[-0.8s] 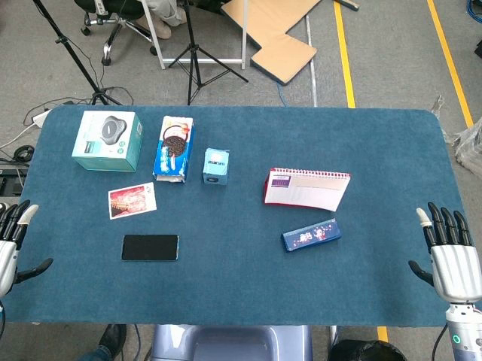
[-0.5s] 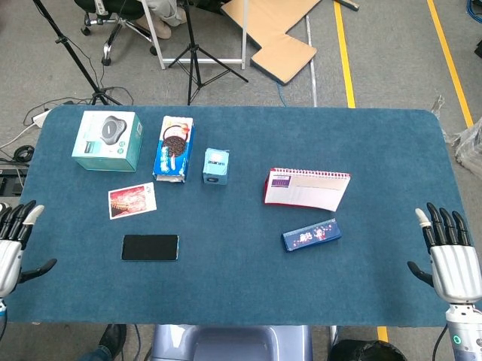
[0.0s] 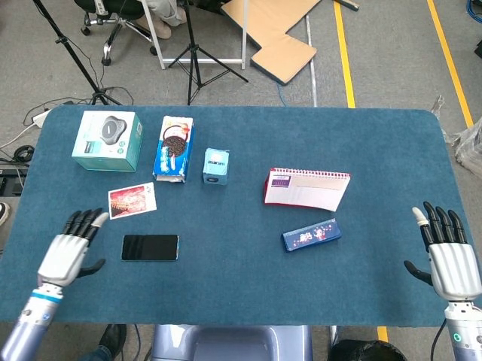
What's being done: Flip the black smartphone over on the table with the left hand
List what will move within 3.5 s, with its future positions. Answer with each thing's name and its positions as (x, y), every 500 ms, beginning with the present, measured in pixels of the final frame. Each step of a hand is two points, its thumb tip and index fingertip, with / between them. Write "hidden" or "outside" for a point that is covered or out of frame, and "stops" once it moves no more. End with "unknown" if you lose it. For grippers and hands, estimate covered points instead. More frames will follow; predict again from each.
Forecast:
left robot hand: (104, 260)/(107, 214) (143, 265)/(153, 221) (149, 263)/(159, 221) (153, 261)/(163, 221) (155, 261)/(164, 221) (150, 255)/(163, 231) (152, 249)/(167, 236) (157, 232)/(171, 219)

